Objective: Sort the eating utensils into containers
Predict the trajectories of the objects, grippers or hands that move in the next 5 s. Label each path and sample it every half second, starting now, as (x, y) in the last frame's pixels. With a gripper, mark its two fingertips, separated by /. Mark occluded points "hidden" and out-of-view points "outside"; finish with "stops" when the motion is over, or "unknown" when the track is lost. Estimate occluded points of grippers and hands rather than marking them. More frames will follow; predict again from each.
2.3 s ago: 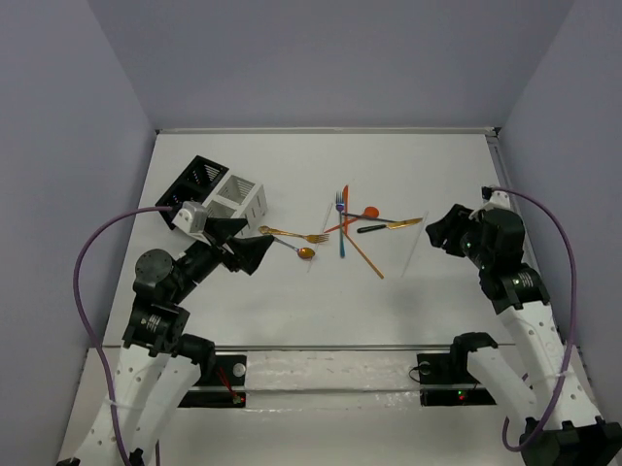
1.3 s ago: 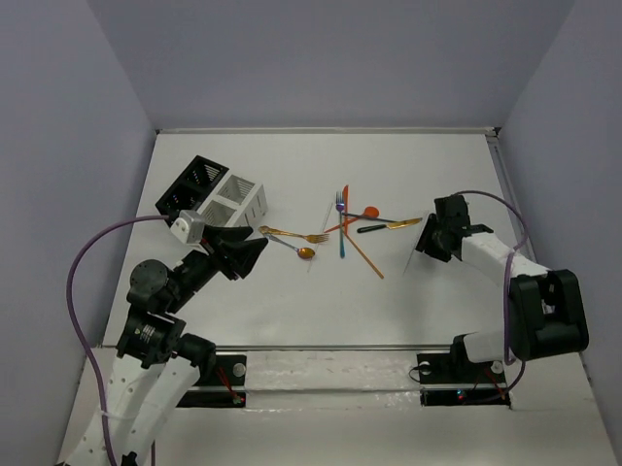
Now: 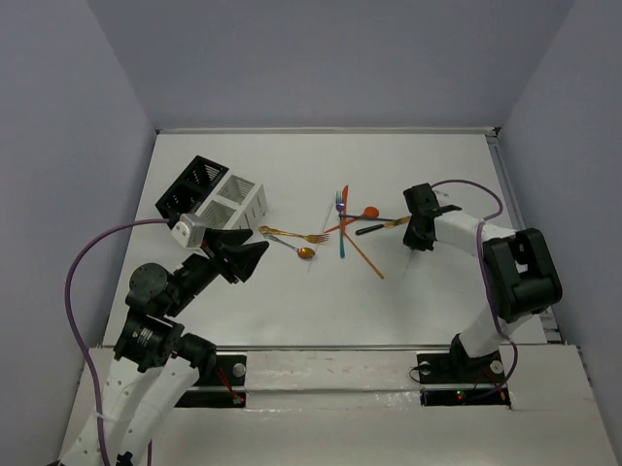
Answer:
white chopstick: (414, 245) (381, 240) (331, 242) (310, 247) (295, 232) (265, 197) (192, 163) (191, 161) (190, 159) (195, 161) (199, 160)
robot's left gripper: (253, 229)/(268, 240) (266, 230)/(280, 239) (283, 225)/(296, 227) (291, 225)/(304, 223) (301, 218)/(302, 218) (255, 165)/(256, 165) (174, 138)/(175, 138) (165, 129)/(166, 129) (161, 120)/(162, 119) (163, 140)/(186, 128) (177, 126)/(204, 112)
robot's right gripper: (414, 247)/(414, 247) (406, 235)/(406, 235) (324, 253)/(324, 253) (312, 258)/(312, 258) (308, 259)/(309, 258) (325, 251)/(342, 237) (343, 248)/(363, 240) (340, 251)/(360, 243) (339, 254)/(359, 247) (339, 254)/(361, 246) (358, 244)/(367, 243)

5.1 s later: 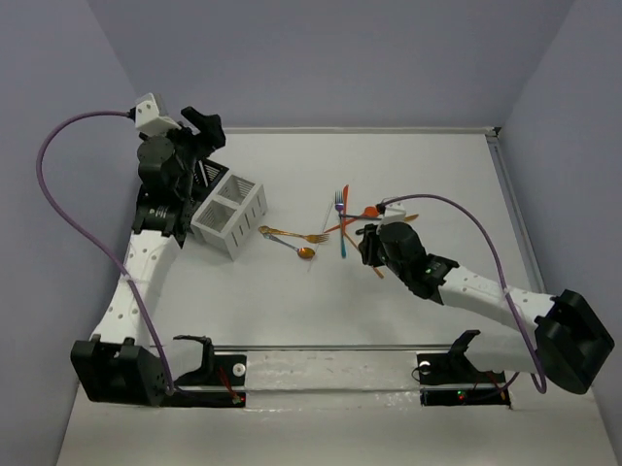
orange chopstick: (363, 255) (363, 255) (363, 255) (366, 258) (357, 260) (319, 243) (284, 242) (269, 240) (231, 197) (202, 164) (200, 165)
dark blue chopstick: (368, 217) (368, 217) (368, 217) (376, 218) (385, 221) stops
gold knife with dark handle: (387, 224) (387, 224) (387, 224) (398, 222) (419, 218) stops
robot's left gripper: (190, 127)/(217, 116) (244, 202)/(268, 203) (247, 218)/(272, 224) (249, 219)/(273, 226) (253, 219)/(276, 226) (275, 227)/(291, 230) (276, 224)/(289, 226) (276, 221)/(276, 221) (237, 174)/(237, 174) (184, 126)/(185, 126) (176, 127)/(176, 127)
robot's right gripper: (359, 245)/(369, 243) (351, 244)/(364, 242) (366, 260)/(380, 258) (369, 265)/(373, 265) (369, 279)/(369, 279) (333, 258)/(333, 258) (287, 255)/(287, 255) (278, 263)/(287, 255) (313, 269)/(327, 257) (331, 281)/(347, 271) (334, 284)/(349, 274)

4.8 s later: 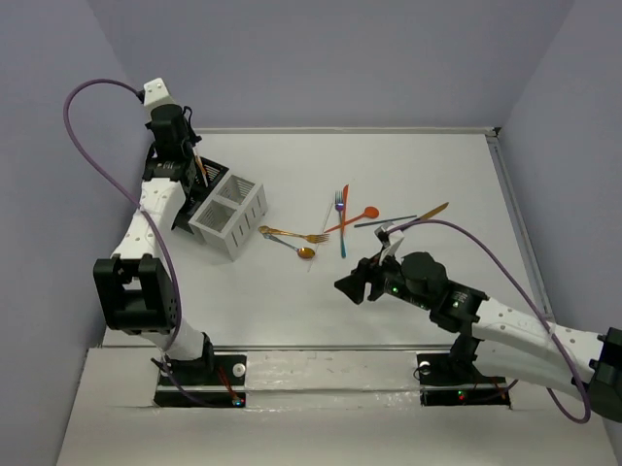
dark blue chopstick: (386, 221) (386, 221) (386, 221) (386, 221) (386, 221) (386, 221) (386, 221) (386, 221) (386, 222) (382, 223) (350, 220)
robot's left gripper: (178, 127)/(179, 127) (179, 127)/(180, 127) (175, 141)/(197, 133) (171, 124)/(198, 110) (216, 155)/(244, 149) (221, 195)/(250, 197) (230, 198)/(258, 204) (233, 199)/(260, 206) (234, 199)/(261, 206) (241, 199)/(266, 205) (262, 206)/(282, 209)
robot's right gripper: (334, 282)/(349, 272) (332, 287)/(348, 277) (330, 278)/(347, 270) (343, 249)/(356, 246) (375, 221)/(387, 222) (374, 215)/(390, 218) (376, 219)/(392, 223) (378, 218)/(391, 221) (384, 223)/(390, 224) (389, 227)/(389, 227) (337, 225)/(337, 225)

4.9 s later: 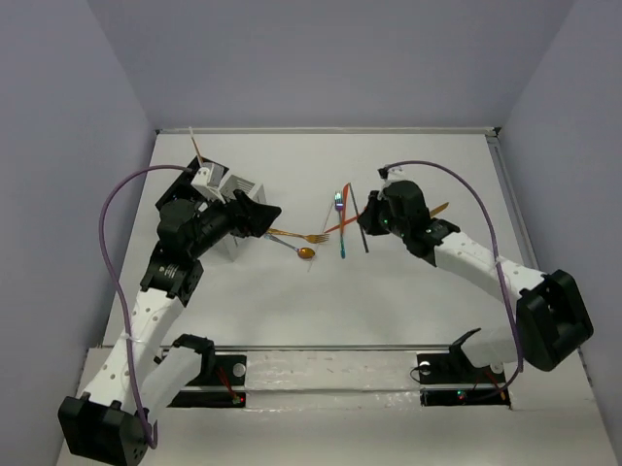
dark blue chopstick: (359, 217) (315, 231) (280, 240) (275, 234) (243, 196) (193, 141) (184, 158) (191, 163) (198, 163) stops
robot's left gripper: (258, 204)/(279, 208) (267, 209)/(284, 211) (273, 209)/(280, 210) (274, 207)/(274, 207) (232, 167)/(232, 167) (177, 117)/(178, 117) (163, 128)/(165, 128) (171, 128)/(172, 128) (163, 137)/(189, 123) (180, 123)/(210, 107) (207, 189)/(236, 185)
robot's right gripper: (358, 219)/(358, 219) (301, 230)/(301, 230) (279, 240)/(279, 240) (274, 243)/(285, 234) (315, 248)/(333, 239) (337, 250)/(358, 243) (339, 253)/(360, 245) (337, 256)/(359, 248) (340, 258)/(360, 251) (343, 244)/(347, 244) (337, 218)/(343, 218)

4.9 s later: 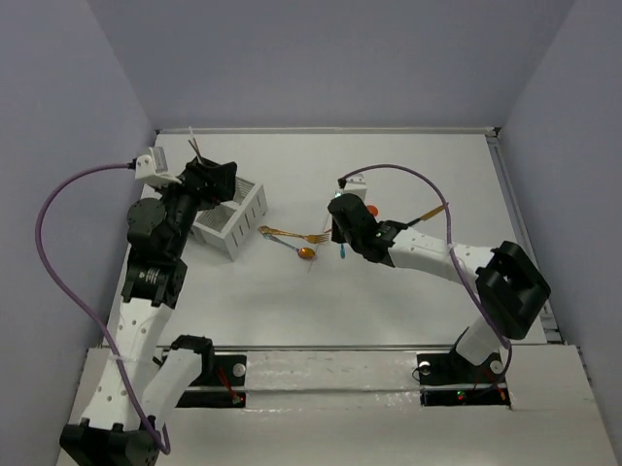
white chopstick: (320, 237) (320, 237) (323, 228) (326, 220) (329, 215) (316, 236) (315, 245) (312, 242) (259, 208) (194, 166) (180, 157)
robot's left gripper: (204, 168)/(233, 161) (213, 203)/(243, 204) (223, 208)/(252, 213) (225, 209)/(254, 213) (237, 209)/(262, 210) (286, 220)/(299, 218) (297, 211)/(303, 210) (304, 211)/(304, 211) (242, 154)/(243, 153) (155, 125)/(156, 124) (153, 129)/(154, 129)
robot's right gripper: (335, 224)/(338, 224) (326, 213)/(335, 213) (321, 215)/(328, 215) (325, 215)/(326, 215) (321, 190)/(321, 190) (301, 217)/(301, 216) (301, 228)/(301, 228) (299, 229)/(303, 226) (324, 232)/(338, 221) (334, 241)/(350, 232) (332, 242)/(348, 234)

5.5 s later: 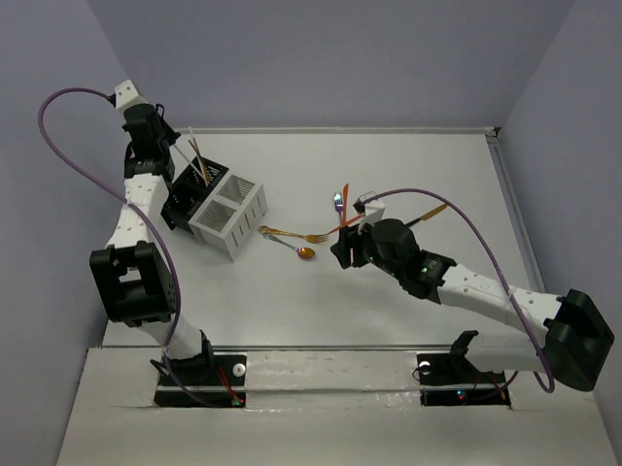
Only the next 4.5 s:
white chopstick: (185, 158) (195, 159) stops
gold knife with dark handle: (423, 217) (423, 217) (423, 217) (423, 217) (423, 217) (422, 218) (403, 218) (317, 219) (274, 219) (268, 219)
robot's left gripper: (161, 126)/(162, 125) (165, 134)/(191, 119) (209, 146)/(237, 136) (236, 204)/(263, 204) (239, 205)/(265, 210) (239, 205)/(265, 211) (246, 206)/(270, 212) (258, 212)/(276, 215) (265, 217)/(275, 218) (272, 218)/(272, 218)
robot's right gripper: (331, 247)/(347, 239) (332, 247)/(348, 240) (355, 241)/(368, 239) (397, 228)/(418, 233) (399, 219)/(418, 225) (408, 226)/(411, 227) (409, 225)/(412, 226) (322, 240)/(324, 239) (284, 246)/(287, 244) (282, 248)/(284, 246)

